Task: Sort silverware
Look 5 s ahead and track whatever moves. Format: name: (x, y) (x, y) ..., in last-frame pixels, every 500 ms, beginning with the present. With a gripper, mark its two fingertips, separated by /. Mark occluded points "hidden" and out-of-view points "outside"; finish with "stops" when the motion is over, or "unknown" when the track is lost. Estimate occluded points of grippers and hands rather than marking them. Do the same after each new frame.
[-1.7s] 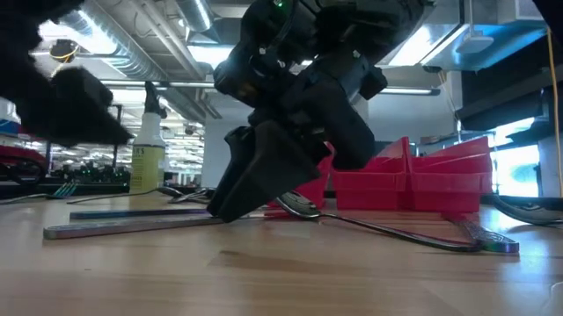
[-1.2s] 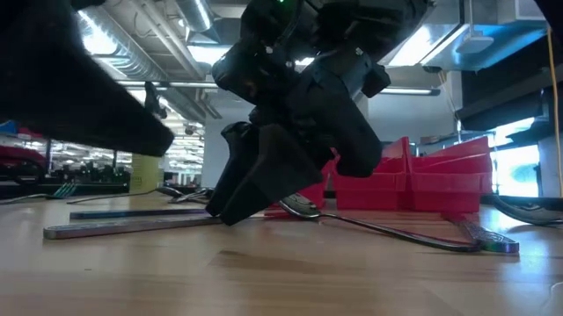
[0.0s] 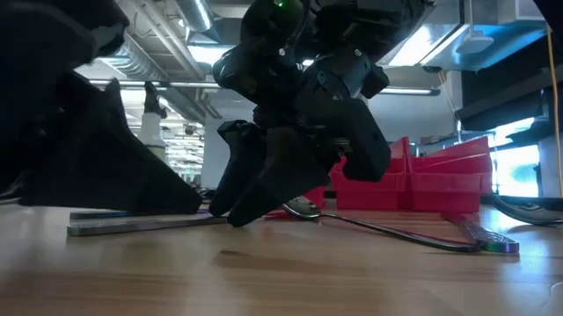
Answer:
silver spoon: (375, 224) (383, 226) (392, 228) (398, 229) (398, 229) (409, 231) (425, 233) stops
robot's left gripper: (178, 194)/(198, 198) (164, 212)/(181, 224) (156, 210)/(175, 217) (153, 227)/(166, 237) (158, 240)/(162, 248) (162, 241)/(165, 248) (164, 242)/(164, 243) (166, 231)/(167, 232) (169, 219)/(169, 220) (171, 188)/(177, 196) (167, 189)/(171, 201)
robot's right gripper: (229, 206)/(212, 200) (234, 210)/(216, 204) (231, 208)/(213, 202) (229, 207)/(212, 201) (224, 203)/(210, 197) (201, 128)/(196, 130) (204, 51)/(200, 59) (218, 37)/(214, 48) (251, 67)/(241, 79) (251, 62)/(241, 75) (252, 61)/(241, 74)

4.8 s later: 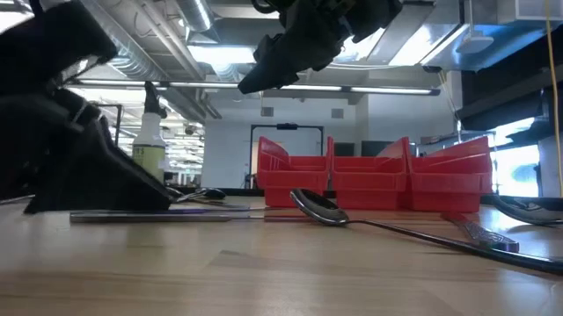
iridescent table knife: (194, 219) (194, 219) (194, 219) (194, 219) (194, 219) (194, 219) (194, 219) (193, 219) (196, 209) (201, 192) (223, 155)
robot's left gripper: (167, 189)/(171, 200) (171, 187)/(178, 197) (195, 179)/(205, 181) (191, 152)/(189, 145) (194, 157)/(186, 154) (198, 213)/(193, 219) (187, 240)/(187, 248) (188, 249)/(188, 252) (198, 230)/(199, 231) (208, 190)/(209, 191) (213, 153)/(213, 155)
robot's right gripper: (252, 61)/(241, 74) (251, 66)/(240, 79) (251, 68)/(240, 80) (252, 69)/(240, 80) (256, 78)/(244, 89) (263, 96)/(251, 105) (264, 96)/(251, 105) (263, 96)/(251, 105) (264, 92)/(251, 103) (260, 82)/(249, 95) (246, 76)/(245, 93)

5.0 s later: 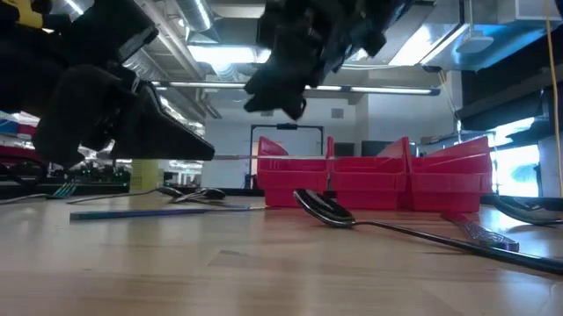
iridescent table knife: (223, 155) (231, 142) (239, 129) (243, 126) (246, 127) (247, 127) (246, 124) (249, 117) (245, 116) (245, 120) (248, 126)
robot's left gripper: (213, 153)/(213, 155) (219, 135)/(219, 136) (228, 124)/(228, 126) (230, 121)/(230, 123) (230, 122)/(230, 123) (231, 123)/(231, 125) (230, 123)/(230, 124) (229, 114)/(230, 123) (227, 111)/(229, 122) (227, 112)/(228, 123) (200, 83)/(202, 90)
robot's right gripper: (246, 76)/(245, 93) (226, 73)/(223, 110) (217, 89)/(217, 124) (245, 118)/(242, 145) (241, 112)/(239, 133) (241, 115)/(241, 124) (237, 110)/(237, 111) (237, 103)/(237, 103) (233, 104)/(233, 104) (237, 111)/(237, 112) (241, 122)/(241, 122)

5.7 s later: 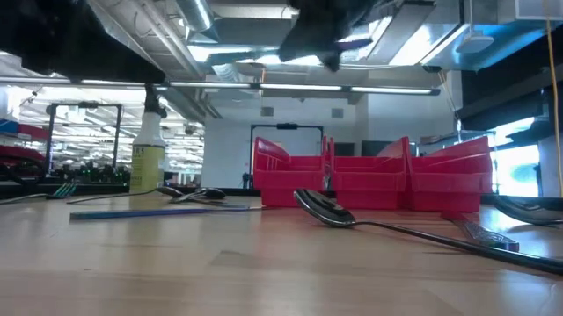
iridescent table knife: (290, 52) (374, 63) (413, 104) (403, 102) (424, 58) (430, 59) (423, 54) stops
robot's left gripper: (165, 77)/(165, 77) (206, 72)/(206, 72) (217, 93)/(217, 93) (238, 70)/(237, 69) (322, 35)/(324, 29) (360, 55)/(369, 48) (362, 64)/(370, 54) (367, 71)/(378, 60) (368, 59)/(378, 46) (371, 54)/(376, 48) (369, 58)/(374, 51)
robot's right gripper: (280, 48)/(280, 48) (350, 71)/(350, 71) (397, 114)/(397, 114) (393, 104)/(393, 104) (416, 52)/(416, 52) (426, 58)/(426, 58) (419, 54)/(419, 54) (417, 52)/(417, 52) (418, 55)/(418, 55) stops

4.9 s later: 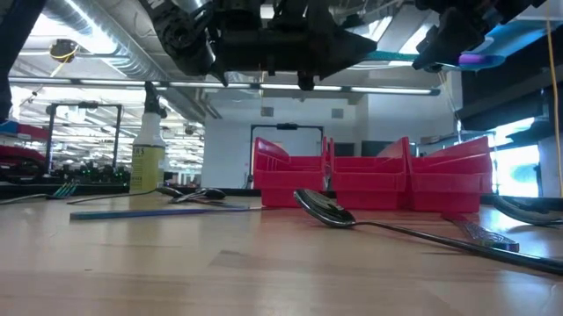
robot's left gripper: (371, 54)/(376, 48) (370, 75)/(370, 75) (375, 60)/(377, 57) (369, 73)/(378, 64) (368, 55)/(378, 43) (369, 59)/(377, 51) (371, 64)/(375, 60) (375, 53)/(378, 50) (377, 61)/(380, 58) (375, 75)/(375, 75) (376, 67)/(376, 67)

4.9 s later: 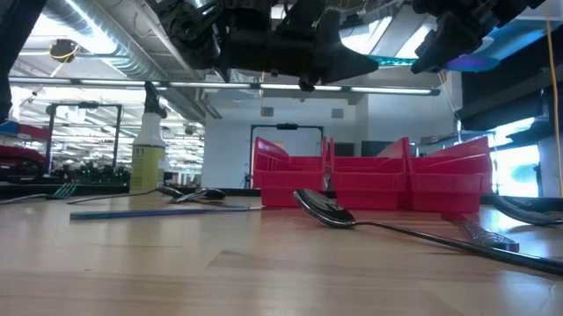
iridescent table knife: (419, 62) (421, 61) (415, 62) (400, 55) (400, 71) (399, 86) (398, 109) (398, 140) hidden hidden hidden
red plastic bin: (448, 178) (448, 178) (448, 178) (448, 178) (448, 178) (448, 178) (448, 178) (448, 178) (456, 179) stops
robot's left gripper: (376, 68)/(376, 68) (377, 66)/(377, 66) (375, 67)/(375, 67) (377, 55)/(377, 55) (388, 50)/(388, 50) (406, 76)/(406, 76) (391, 112)/(391, 112) (393, 133)/(393, 133) (398, 132)/(404, 129) (424, 100)/(436, 94) (421, 35)/(435, 28)
robot's right gripper: (417, 62)/(417, 62) (421, 61)/(419, 63) (413, 21)/(397, 44) outside outside outside outside outside outside outside (441, 28)/(428, 49)

